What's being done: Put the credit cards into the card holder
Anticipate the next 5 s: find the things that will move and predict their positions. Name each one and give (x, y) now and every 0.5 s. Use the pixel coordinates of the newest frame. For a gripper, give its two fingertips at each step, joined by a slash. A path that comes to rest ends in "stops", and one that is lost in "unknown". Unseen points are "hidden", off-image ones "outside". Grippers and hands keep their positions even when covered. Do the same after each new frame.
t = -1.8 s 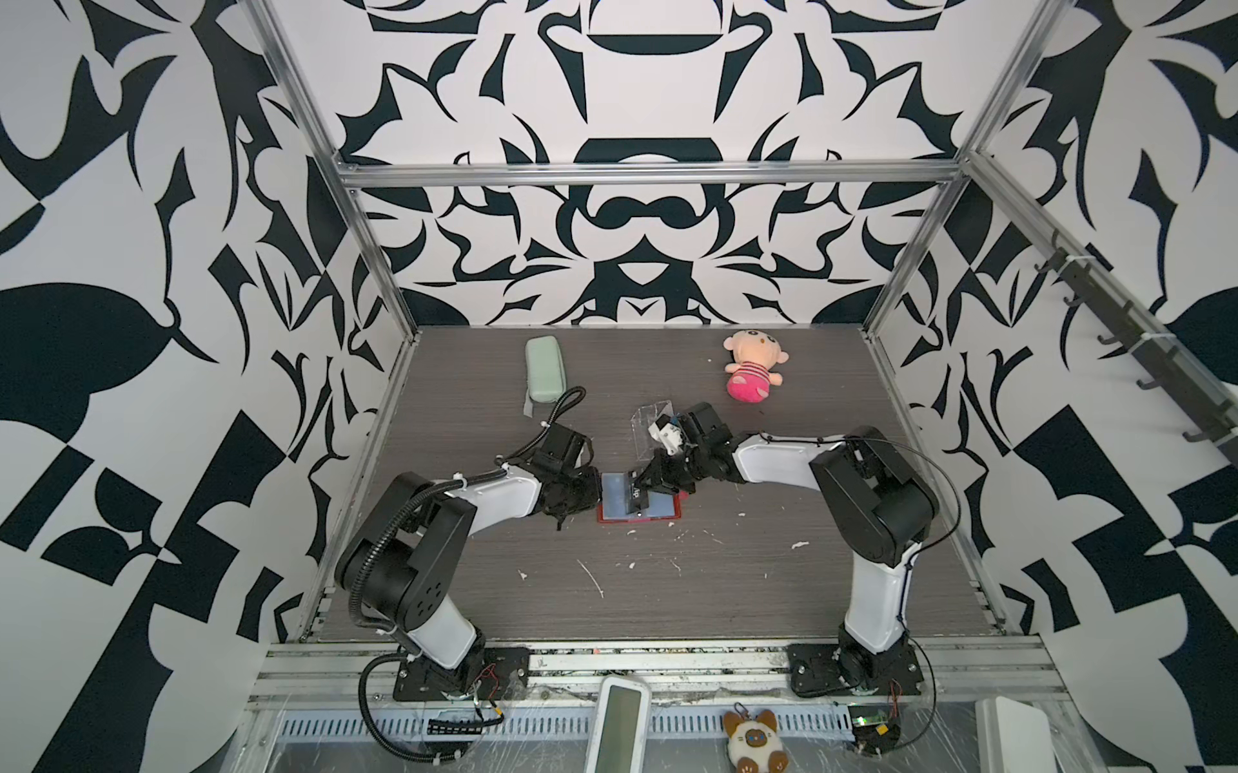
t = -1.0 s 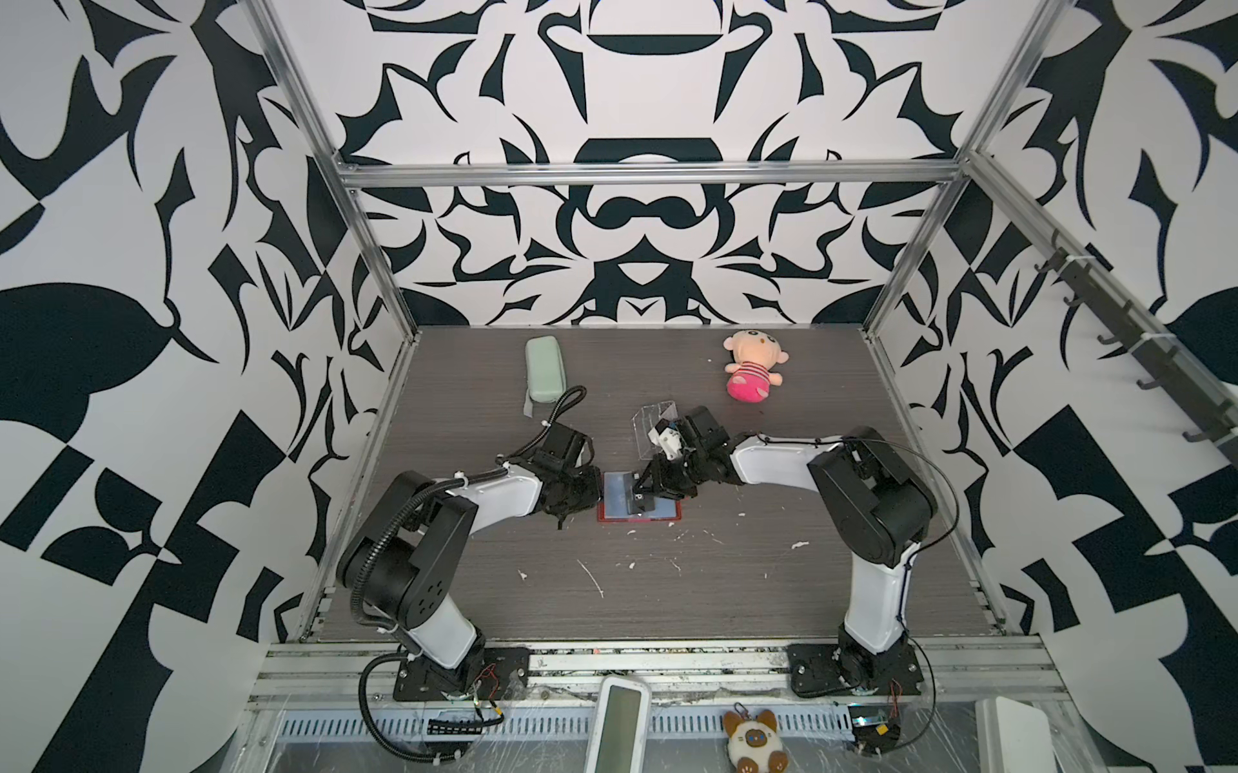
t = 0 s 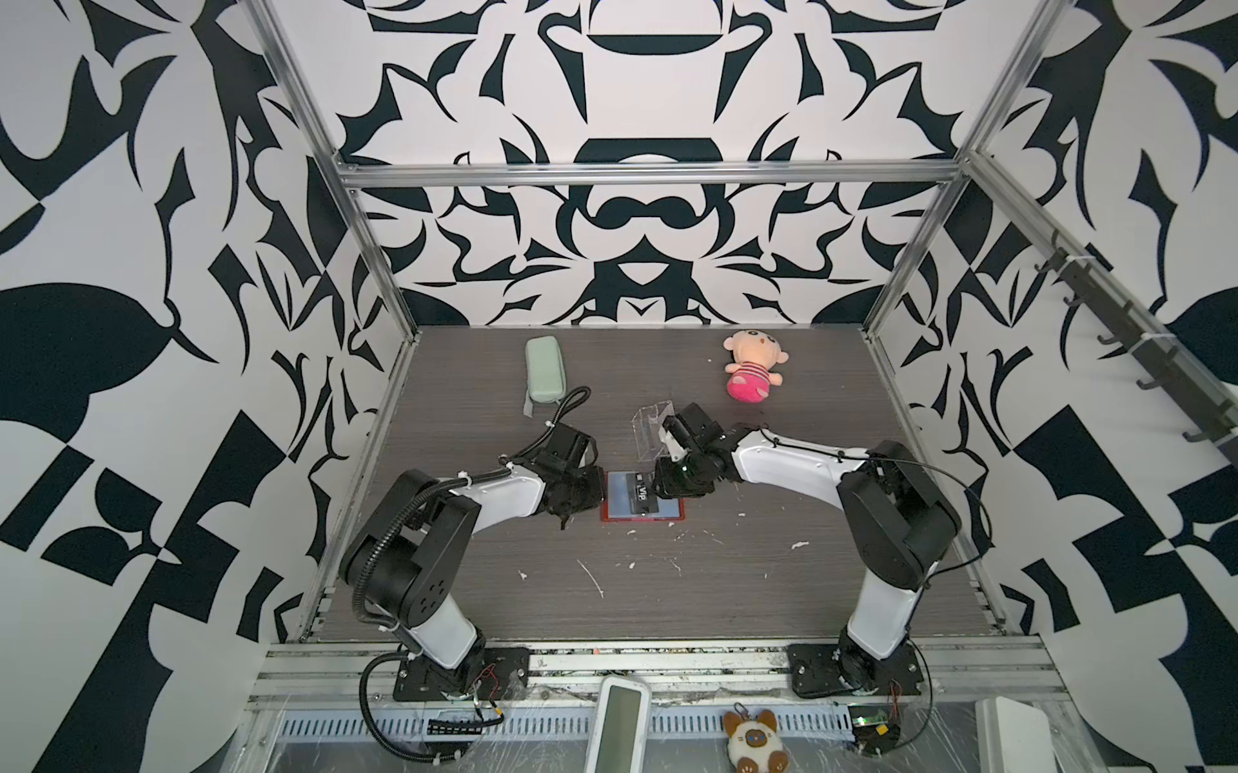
black credit card: (644, 495) (644, 499) (644, 499) (635, 499) (627, 499) (622, 499) stops
robot's left gripper: (601, 498)/(601, 497) (602, 504)/(603, 504) (602, 504)/(603, 504) (602, 504)/(603, 504) (602, 504)/(603, 504) (602, 504)/(603, 504) (584, 509)/(597, 506) (602, 506)/(619, 503) (634, 507)/(645, 505) (642, 505)/(650, 503) (649, 503)/(650, 503)
robot's right gripper: (653, 491)/(669, 490) (662, 490)/(662, 490) (663, 497)/(663, 497) (653, 498)/(653, 498) (646, 499)/(646, 499) (639, 504)/(639, 504) (649, 496)/(649, 496) (667, 497)/(667, 497) stops

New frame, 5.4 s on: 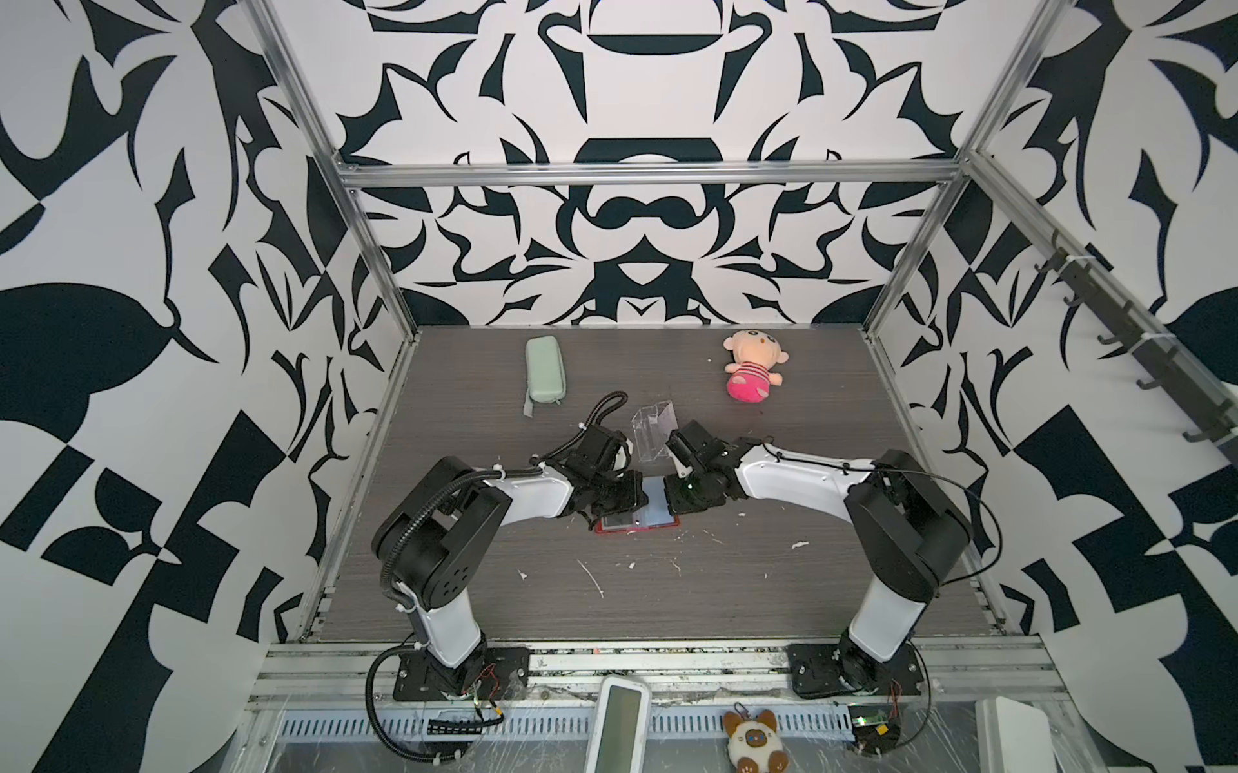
robot's left gripper: (646, 500)/(646, 500) (643, 496)/(643, 496) (643, 496)/(643, 496) (626, 495)/(641, 492) (604, 486)/(617, 484) (605, 504)/(613, 502) (605, 478)/(617, 477) (621, 438)/(634, 437) (629, 422)/(643, 420) (633, 433)/(646, 430) (632, 436)/(645, 432)
robot's right gripper: (676, 502)/(676, 502) (673, 502)/(673, 502) (669, 504)/(669, 504) (652, 506)/(656, 505) (627, 512)/(632, 511) (630, 504)/(636, 503) (658, 477)/(666, 475) (671, 432)/(683, 431) (670, 419)/(683, 418) stops

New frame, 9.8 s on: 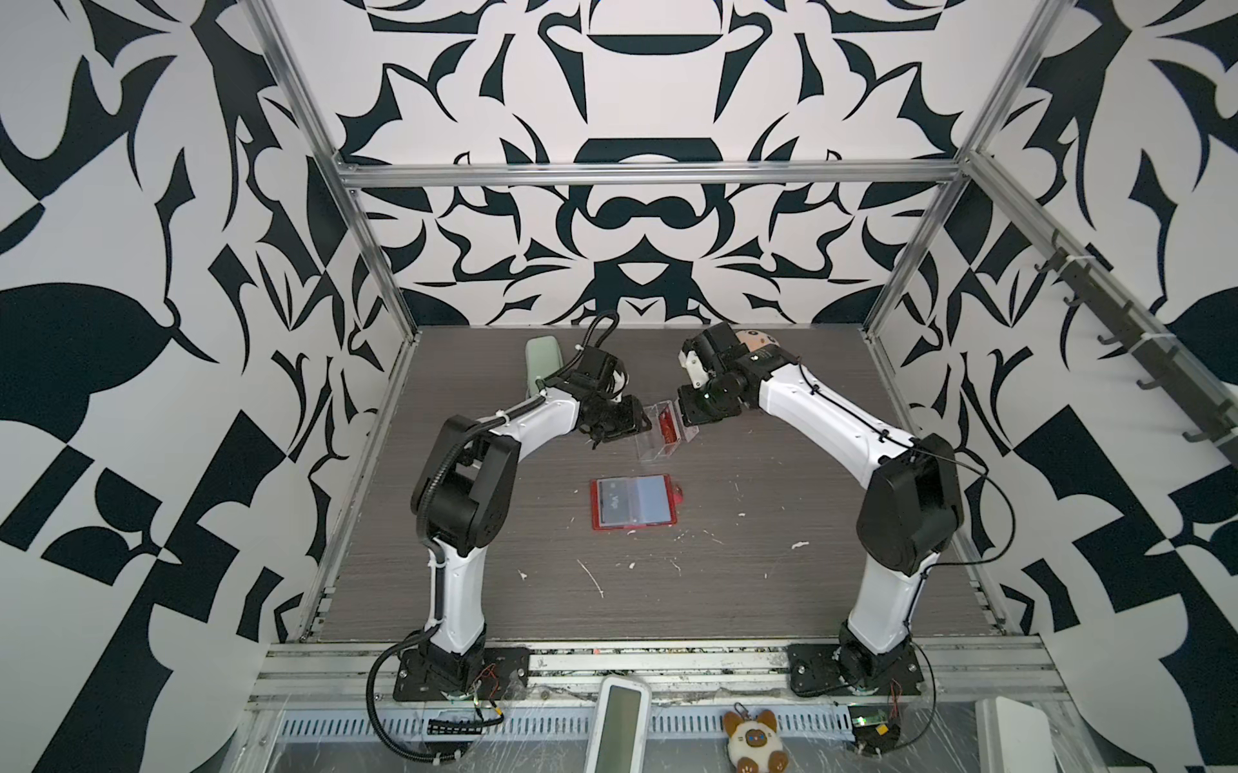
pale pink credit card: (687, 421) (689, 446) (671, 481) (658, 486) (649, 490) (646, 495) stops
robot's left gripper: (631, 431)/(649, 426) (605, 453)/(625, 448) (582, 486)/(601, 481) (584, 496)/(597, 492) (590, 500)/(598, 497) stops
robot's right gripper: (686, 415)/(686, 415) (688, 447)/(688, 447) (673, 481)/(673, 481) (657, 484)/(657, 484) (650, 488)/(650, 488) (648, 495)/(648, 495) (646, 497)/(646, 497) (639, 495)/(639, 495) (640, 497)/(640, 497) (640, 498)/(642, 499) (641, 501)/(649, 502)

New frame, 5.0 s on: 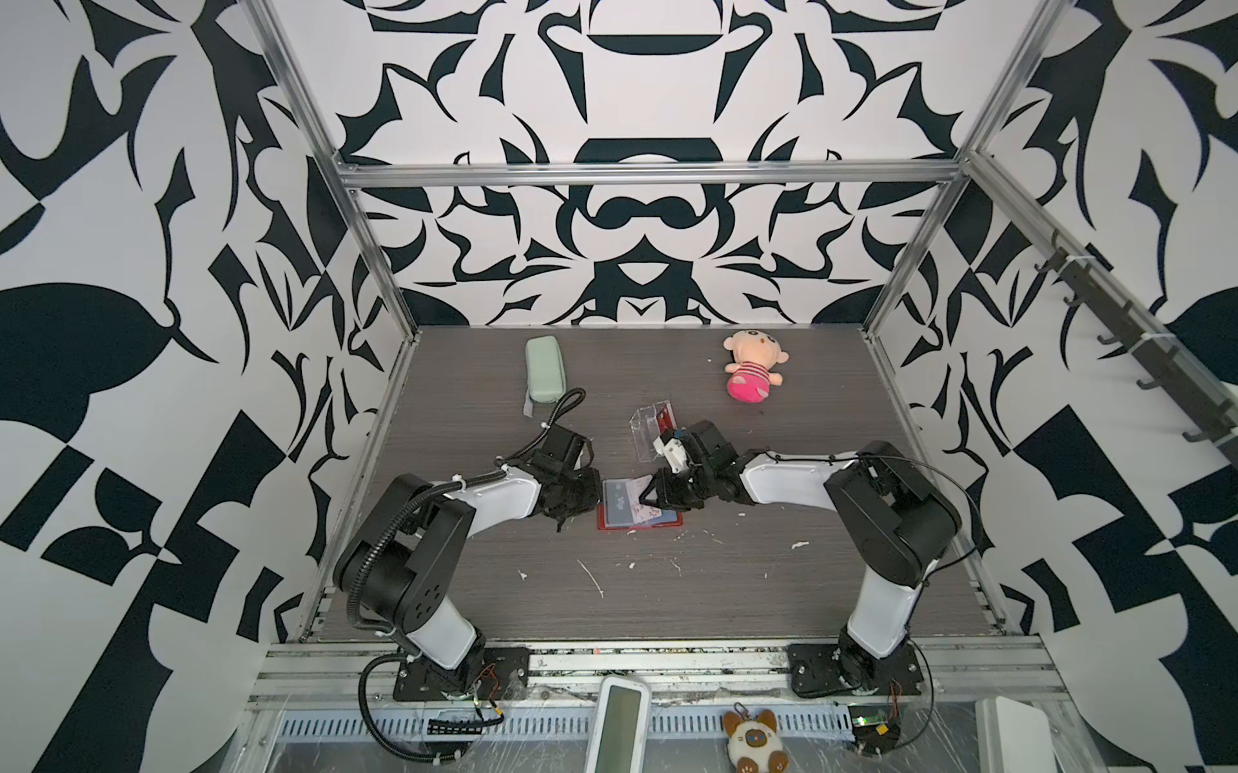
robot's right gripper: (641, 501)/(649, 502) (637, 502)/(652, 502) (646, 504)/(669, 501) (660, 500)/(673, 498) (670, 504)/(670, 504) (664, 504)/(664, 504) (656, 505)/(656, 505) (649, 504)/(649, 504) (643, 505)/(643, 505) (641, 506)/(641, 506) (650, 497)/(650, 497)

